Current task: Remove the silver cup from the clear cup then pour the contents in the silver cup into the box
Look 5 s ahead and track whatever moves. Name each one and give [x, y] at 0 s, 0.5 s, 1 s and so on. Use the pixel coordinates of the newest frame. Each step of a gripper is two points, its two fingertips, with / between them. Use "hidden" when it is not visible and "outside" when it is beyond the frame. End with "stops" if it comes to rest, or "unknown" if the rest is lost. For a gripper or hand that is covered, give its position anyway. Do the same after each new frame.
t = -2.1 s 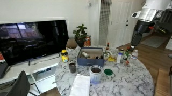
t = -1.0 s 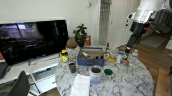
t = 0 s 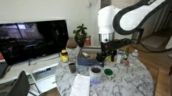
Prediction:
gripper: [112, 61]/[103, 66] [111, 61]/[102, 65] [109, 66]/[99, 68] [106, 69]/[97, 70] [104, 70]/[97, 70] [103, 70]/[98, 70] [102, 70]/[99, 70] [101, 69]/[100, 69] [100, 69]/[100, 69] [100, 69]/[99, 69] [99, 67]/[99, 67]

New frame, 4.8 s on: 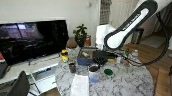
silver cup: [94, 72] [94, 72] [94, 69] [94, 67] [94, 65] [94, 64] [95, 68] [95, 71] stops
gripper: [99, 68]/[99, 68] [99, 67]/[99, 67] [98, 65]/[98, 65] [98, 61]/[98, 61] [98, 57]/[97, 57] [97, 56]/[97, 56] [99, 61]/[99, 61] [101, 67]/[101, 67] [103, 68]/[99, 67] [104, 67]/[94, 66] [102, 68]/[94, 66]

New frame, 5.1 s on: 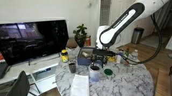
gripper: [102, 67]/[94, 66] [101, 67]/[93, 67] [99, 67]/[94, 67] [99, 67]/[93, 67] [98, 67]/[93, 68] [98, 67]/[94, 67] [97, 66]/[92, 66] [96, 65]/[89, 66] [97, 66]/[91, 69] [94, 65]/[88, 69] [92, 67]/[88, 70]

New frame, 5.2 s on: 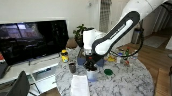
silver cup: [92, 72] [93, 70] [93, 68] [94, 60] [98, 53] [109, 57] [116, 70] [111, 76] [110, 78] stops
gripper: [92, 68]/[89, 71] [91, 69]/[90, 70] [90, 66]/[89, 66] [89, 59]/[89, 59] [95, 49]/[94, 49] [105, 54]/[105, 54] [111, 67]/[110, 67] [107, 73]/[106, 73] [108, 73]/[104, 72] [112, 68]/[104, 65] [120, 68]/[110, 66]

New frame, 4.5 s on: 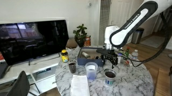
silver cup: [110, 78] [110, 78] [110, 78] [110, 78] [110, 77] [109, 73] [110, 62] [109, 52] [104, 41] [99, 33] [97, 32]
gripper: [112, 68]/[104, 65] [120, 69]/[110, 67] [123, 71]/[112, 71] [120, 72]/[110, 73] [117, 73]/[113, 73] [113, 70]/[112, 70] [115, 56]/[115, 56] [115, 52]/[115, 52] [109, 35]/[108, 35] [102, 29]/[101, 29] [101, 28]/[100, 28]

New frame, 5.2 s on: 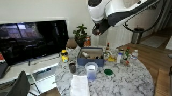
silver cup: [97, 31] [97, 30] hidden hidden hidden hidden hidden [97, 31] [96, 38] [99, 44] [101, 49]
gripper: [100, 27]/[100, 27] [99, 24]/[99, 25] [99, 24]/[98, 24] [98, 21]/[98, 22] [98, 19]/[98, 19] [100, 21]/[100, 21] [101, 23]/[101, 23] [99, 27]/[99, 28] [99, 34]/[99, 34] [104, 42]/[103, 42] [105, 43]/[105, 43]

